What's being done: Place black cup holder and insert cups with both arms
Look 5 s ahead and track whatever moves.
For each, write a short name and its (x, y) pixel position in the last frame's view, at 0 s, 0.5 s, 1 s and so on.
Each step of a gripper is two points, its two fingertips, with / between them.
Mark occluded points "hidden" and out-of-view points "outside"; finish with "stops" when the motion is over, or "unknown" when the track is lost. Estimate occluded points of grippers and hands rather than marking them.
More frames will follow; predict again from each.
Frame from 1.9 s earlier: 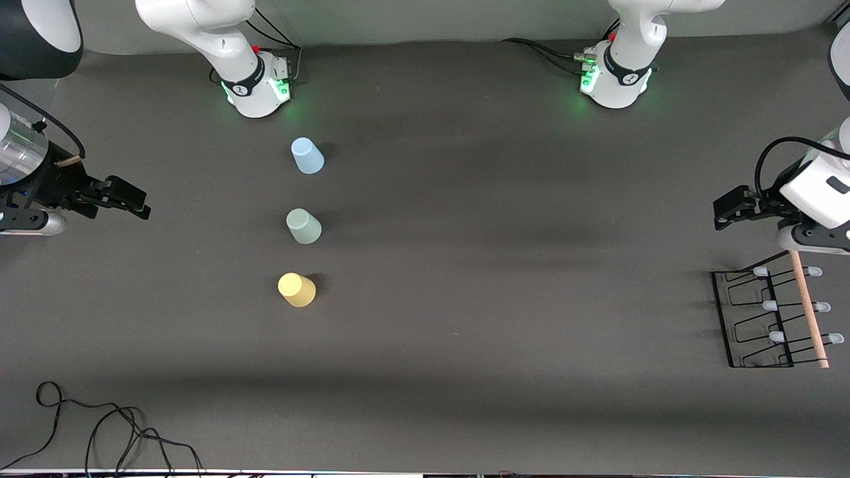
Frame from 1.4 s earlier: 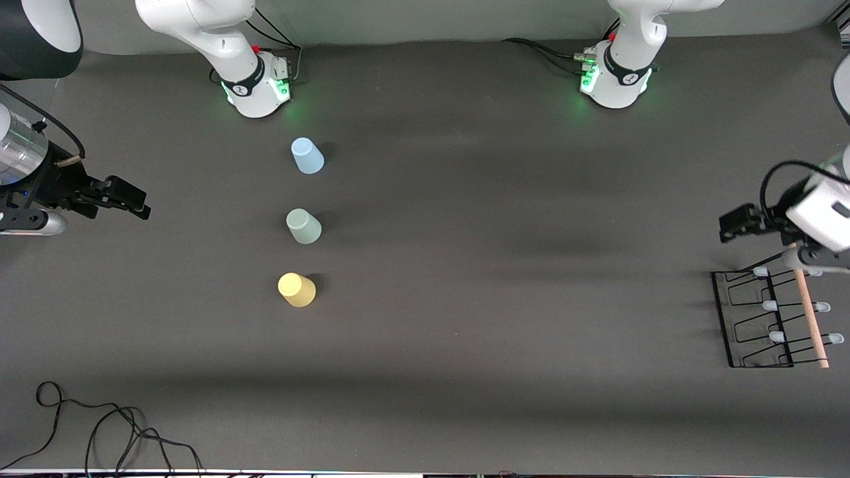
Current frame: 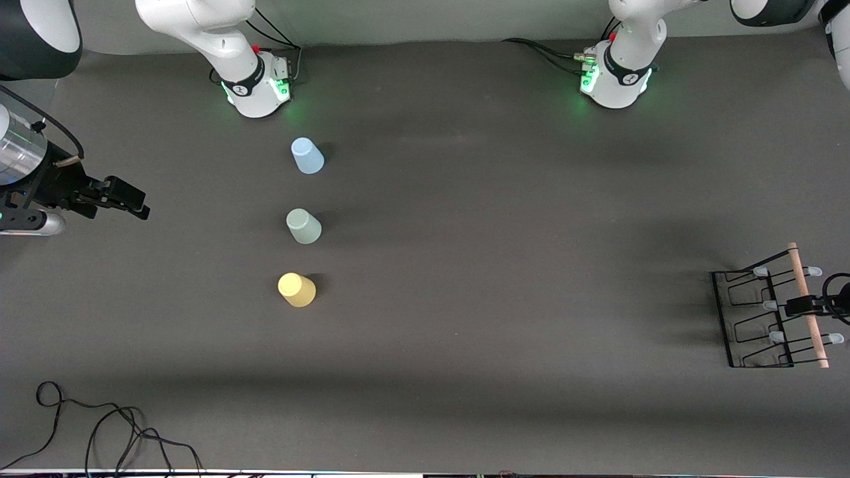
black wire cup holder with wooden handle: (773, 313) (773, 313) (769, 313) (737, 301) (656, 280) (556, 259) (478, 244) (454, 242) (450, 240) stops
robot's left gripper: (790, 311)/(833, 312) (792, 310)/(815, 311) (793, 309)/(801, 310) (773, 300)/(781, 301) (682, 277)/(690, 278) (559, 253)/(566, 253) (467, 233)/(474, 233) (447, 232)/(454, 231) (439, 224)/(446, 224) (432, 229)/(464, 229) (479, 252)/(523, 249)
robot's right gripper: (97, 214)/(146, 215) (97, 213)/(146, 214) (98, 208)/(146, 209) (95, 203)/(144, 204) (113, 200)/(161, 204) (159, 192)/(204, 201) (193, 198)/(235, 206) (214, 195)/(253, 203) (244, 203)/(279, 210) (275, 219)/(306, 227) (289, 221)/(319, 229)

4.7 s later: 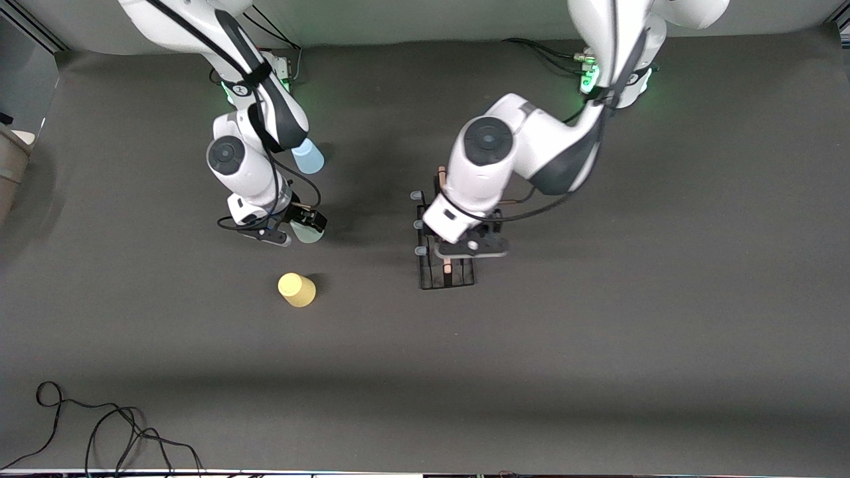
pale green cup: (305, 226) (306, 226) (307, 226) (317, 222) (360, 205) (397, 197) (408, 201) (413, 203) stops
robot's left gripper: (438, 238)/(479, 236) (531, 255)/(577, 253) (666, 254)/(717, 260) (732, 232)/(787, 241) (734, 214)/(790, 223) (735, 214)/(791, 225) (738, 216)/(795, 227) (744, 215)/(803, 227) stops
robot's right gripper: (289, 221)/(320, 229) (289, 220)/(319, 228) (294, 224)/(316, 229) (296, 217)/(318, 225) (347, 197)/(371, 207) (388, 185)/(411, 197) (399, 193)/(422, 204) (398, 195)/(425, 208) (393, 200)/(424, 217) (322, 226)/(359, 240) (254, 270)/(292, 277)

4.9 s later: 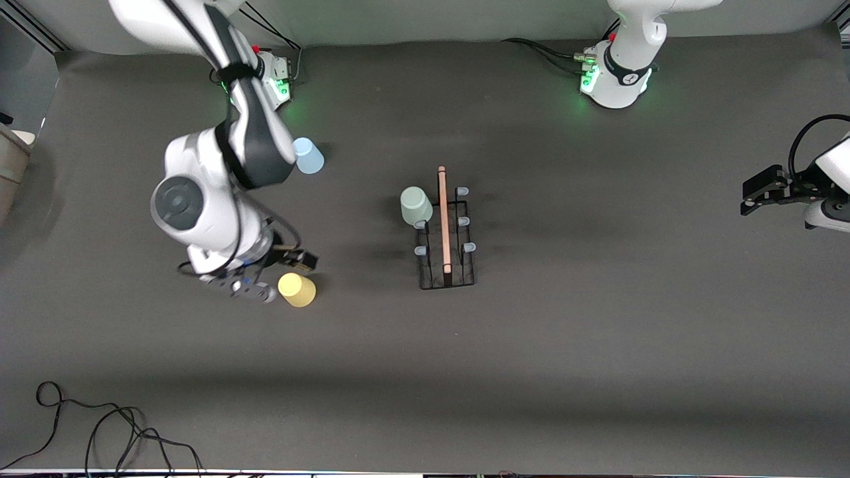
yellow cup: (296, 289) (296, 289) (296, 289) (296, 289) (298, 288) (314, 279) (353, 264) (392, 259) (416, 258) stops
robot's right gripper: (270, 258)/(309, 267) (253, 289)/(289, 296) (277, 297)/(311, 304) (273, 294)/(306, 299) (282, 293)/(305, 297) (288, 280)/(312, 285) (335, 268)/(359, 277) (378, 260)/(401, 270) (403, 256)/(426, 266) (404, 260)/(427, 270) (398, 259)/(430, 274)

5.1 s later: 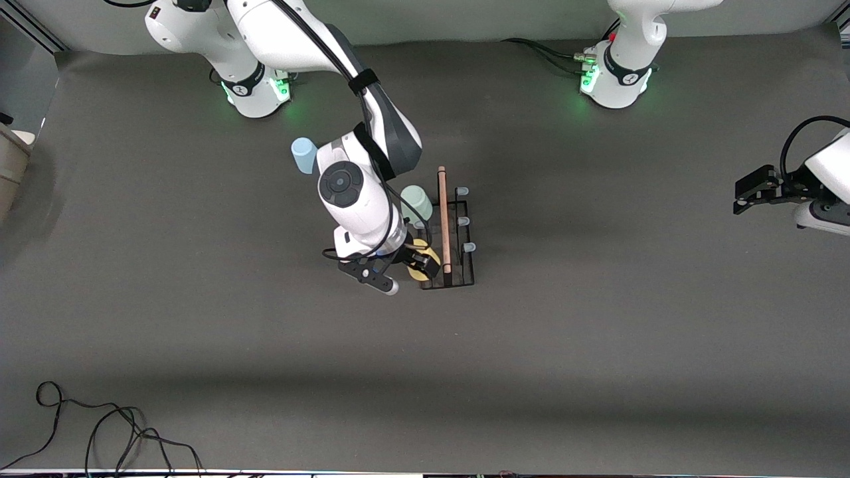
robot's right gripper: (397, 260)/(430, 274) (347, 246)/(385, 260) (221, 211)/(263, 221) (122, 199)/(169, 205) (111, 200)/(159, 206) stops

